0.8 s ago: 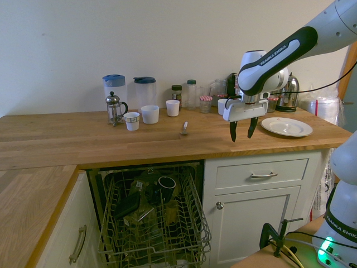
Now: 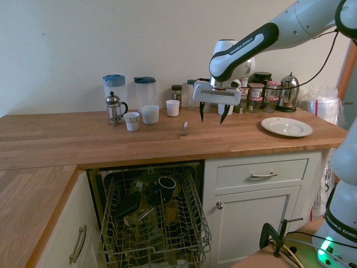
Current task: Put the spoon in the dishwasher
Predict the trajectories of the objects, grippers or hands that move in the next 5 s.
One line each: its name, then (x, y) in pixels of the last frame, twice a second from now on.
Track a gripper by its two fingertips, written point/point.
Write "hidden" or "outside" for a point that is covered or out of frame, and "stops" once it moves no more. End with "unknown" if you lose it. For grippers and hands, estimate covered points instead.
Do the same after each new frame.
metal spoon with white handle: (184, 128) (184, 128) (184, 128) (184, 128) (184, 128) (184, 128) (185, 123) (177, 118) (167, 135) (167, 169) (171, 189)
robot gripper: (202, 122)/(220, 124) (191, 125)/(208, 127) (180, 128)/(196, 130) (176, 130)/(190, 131) (179, 130)/(189, 132) (183, 130)/(187, 131) (184, 124)/(187, 125) (175, 120)/(179, 121) (165, 137)/(169, 138) (165, 170)/(169, 170) (169, 190)/(173, 189)

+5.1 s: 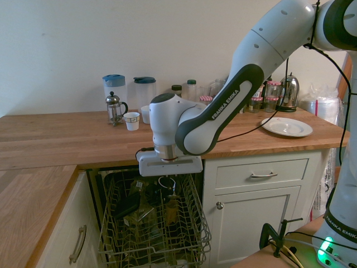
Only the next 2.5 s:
metal spoon with white handle: (173, 192) (173, 212) (181, 226) (184, 229) (189, 231) (191, 234)
robot gripper: (170, 193)/(175, 193) (172, 216)/(176, 215) (179, 228)/(183, 227) (182, 231)/(186, 230) (171, 233)/(198, 228) (167, 220)/(195, 215)

